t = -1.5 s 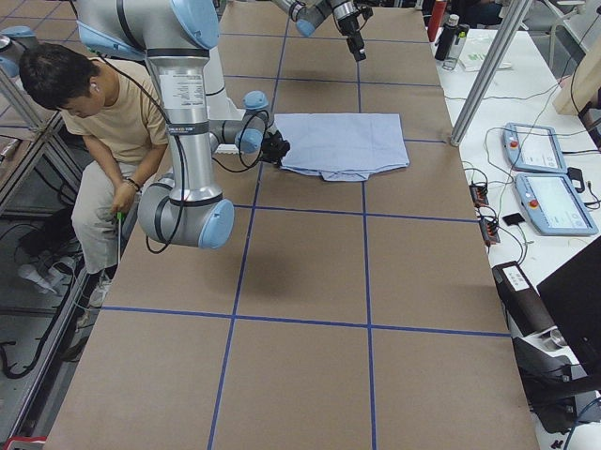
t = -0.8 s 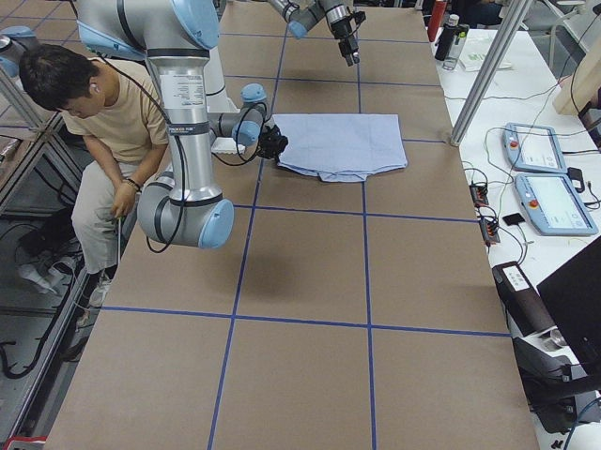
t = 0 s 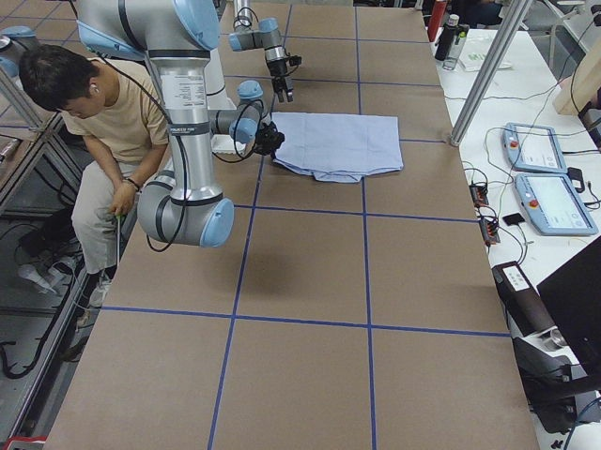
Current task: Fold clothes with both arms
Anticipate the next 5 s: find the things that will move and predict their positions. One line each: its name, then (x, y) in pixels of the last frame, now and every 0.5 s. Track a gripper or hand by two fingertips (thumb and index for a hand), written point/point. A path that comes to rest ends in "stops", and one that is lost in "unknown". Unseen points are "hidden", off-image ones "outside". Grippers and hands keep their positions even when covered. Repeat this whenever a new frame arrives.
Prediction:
light blue shirt: (337, 145) (337, 145) (337, 145) (337, 145) (338, 145) (341, 144) (344, 142) (348, 141) (354, 140) (359, 138) (364, 139)
robot's left gripper: (283, 104)/(291, 103) (273, 109)/(281, 109) (273, 111)/(280, 112) (273, 116)/(279, 117) (273, 117)/(278, 118) (276, 115)/(276, 115) (281, 100)/(282, 100) (312, 87)/(312, 87) (338, 83)/(338, 83) (355, 82)/(355, 82) (369, 83)/(369, 83)
robot's right gripper: (274, 158)/(274, 159) (276, 158)/(275, 158) (276, 158)/(276, 158) (276, 158)/(276, 159) (277, 158)/(276, 159) (278, 157)/(277, 158) (291, 146)/(290, 146) (317, 131)/(317, 131) (345, 130)/(345, 131) (366, 127)/(366, 128) (385, 130)/(385, 131)

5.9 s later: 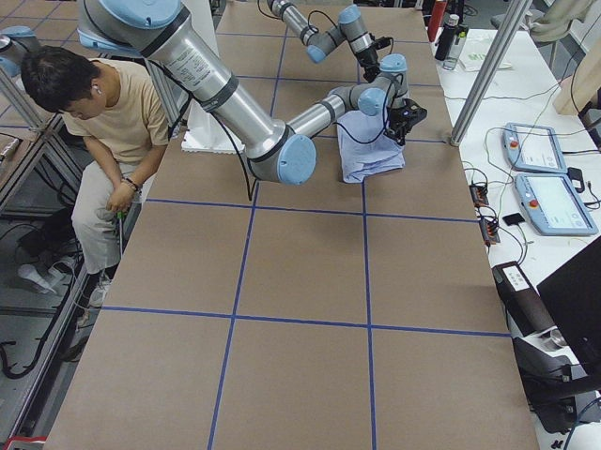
robot's left gripper: (383, 94)/(383, 94) (391, 97)/(394, 97) (394, 86)/(404, 83) (375, 69)/(380, 69) (358, 38)/(354, 43) (351, 7)/(342, 15) outside/(335, 4) outside/(333, 2) stops
robot's right gripper: (402, 145)/(402, 145) (417, 138)/(408, 145) (430, 133)/(414, 145) (431, 154)/(416, 171) (428, 202)/(422, 224) (407, 269)/(409, 300) (357, 311)/(359, 346) (334, 305)/(335, 340) (329, 293)/(331, 327) (333, 273)/(333, 305) (331, 269)/(331, 301)

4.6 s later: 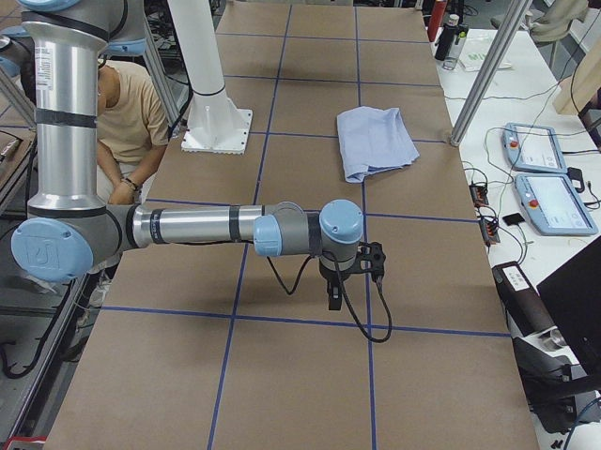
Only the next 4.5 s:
green-handled reacher stick: hidden hidden hidden hidden (111, 224) (106, 219) (103, 216) stops
human hand on the left: (122, 192)/(119, 200) (118, 190)/(114, 198) (118, 188)/(113, 195) (118, 185)/(112, 193) (118, 181)/(110, 190) (114, 174)/(108, 185) (111, 172)/(105, 183) (109, 173)/(103, 184) stops

